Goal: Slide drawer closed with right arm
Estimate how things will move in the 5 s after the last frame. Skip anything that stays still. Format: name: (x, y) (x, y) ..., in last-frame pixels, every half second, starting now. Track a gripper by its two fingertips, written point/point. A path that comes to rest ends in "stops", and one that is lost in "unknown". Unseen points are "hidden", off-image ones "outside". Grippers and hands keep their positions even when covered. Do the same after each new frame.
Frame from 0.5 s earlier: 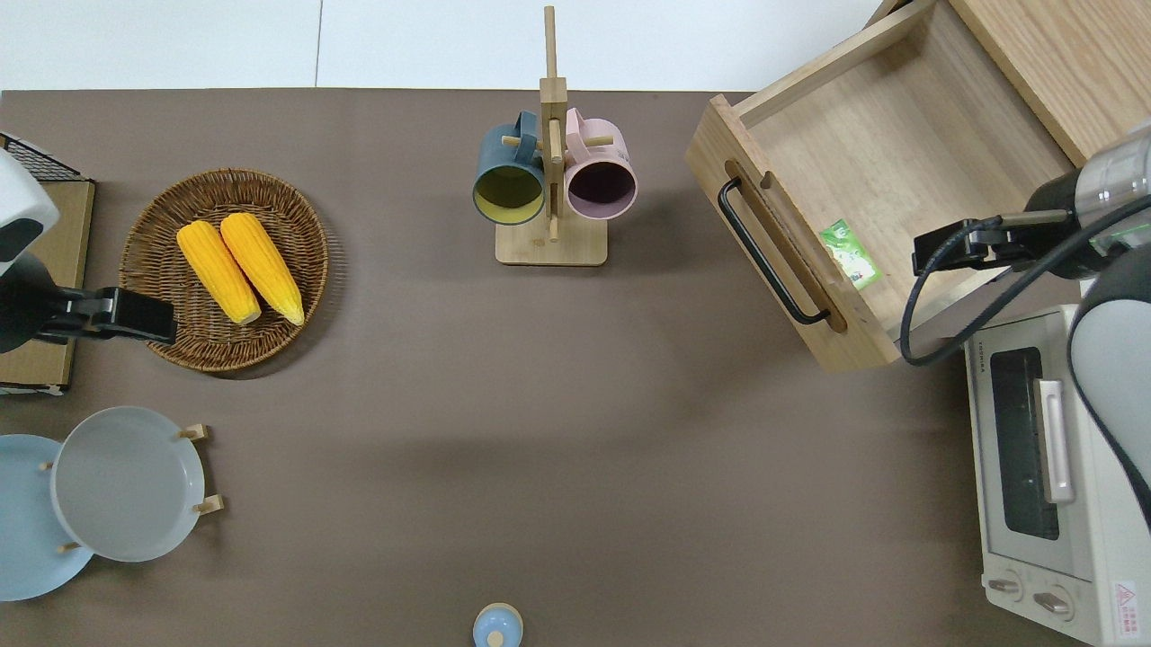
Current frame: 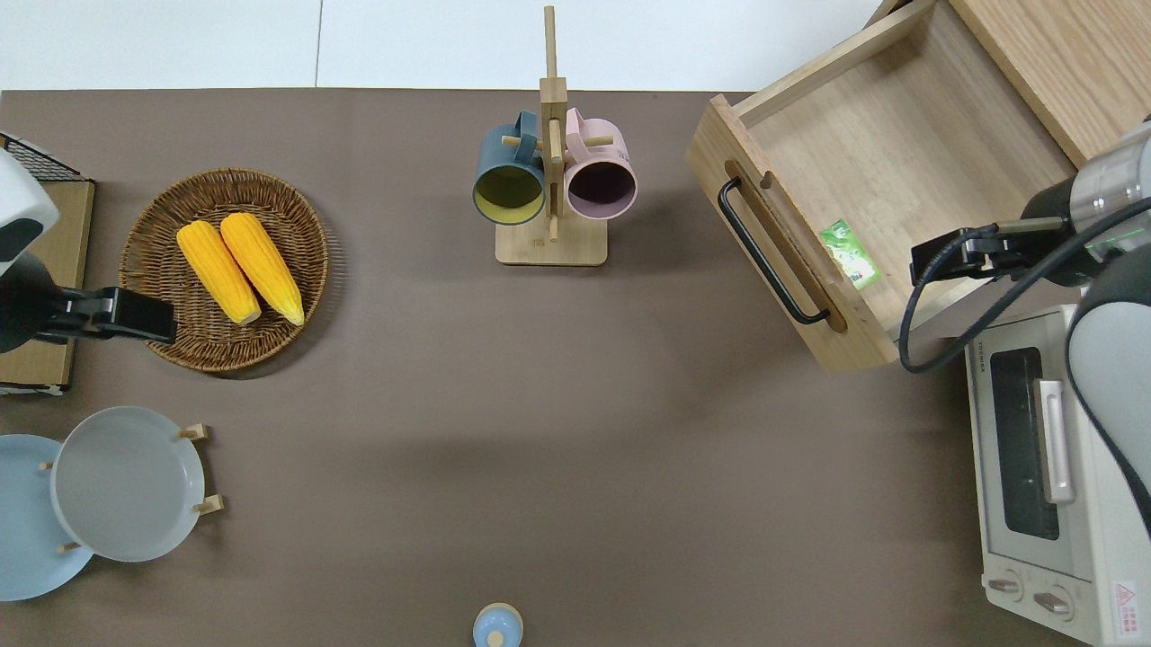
wooden drawer with black handle: (896, 180) (896, 180) (896, 180) (896, 180) (896, 180) (896, 180) (896, 180) (896, 180) (896, 180) (900, 177) (927, 160)
right gripper: (912, 252)/(912, 277) (942, 250)/(942, 277) (972, 249)/(972, 277) (993, 250)/(994, 279) (894, 281)/(895, 307) (798, 307)/(802, 332) (755, 275)/(766, 293) (749, 265)/(759, 283) (761, 252)/(772, 270) (780, 238)/(791, 256) (810, 219)/(821, 237)

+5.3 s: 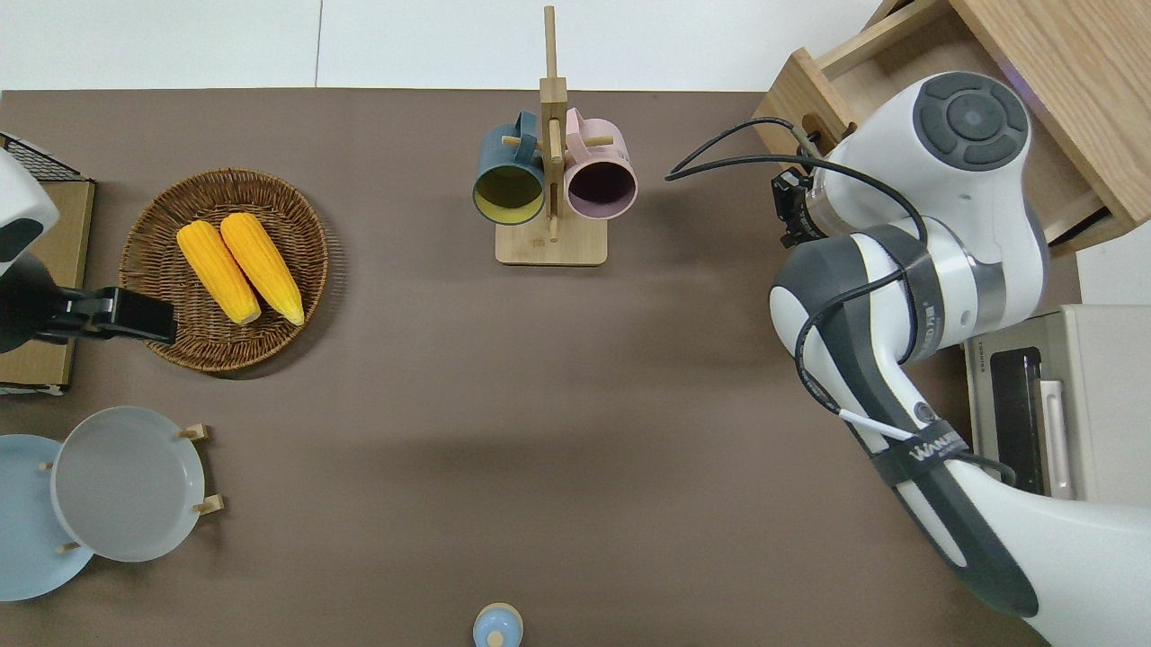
wooden drawer with black handle: (969, 133) (1017, 104) (1052, 83) (1077, 67) stops
right gripper: (852, 192)/(863, 210) (900, 162)/(910, 180) (934, 140)/(945, 158) (959, 125)/(969, 143) (964, 121)/(975, 139) (956, 125)/(967, 143) (908, 157)/(919, 175) (873, 199)/(882, 219) (863, 252)/(867, 275) (875, 279)/(879, 303) (866, 285)/(870, 310)

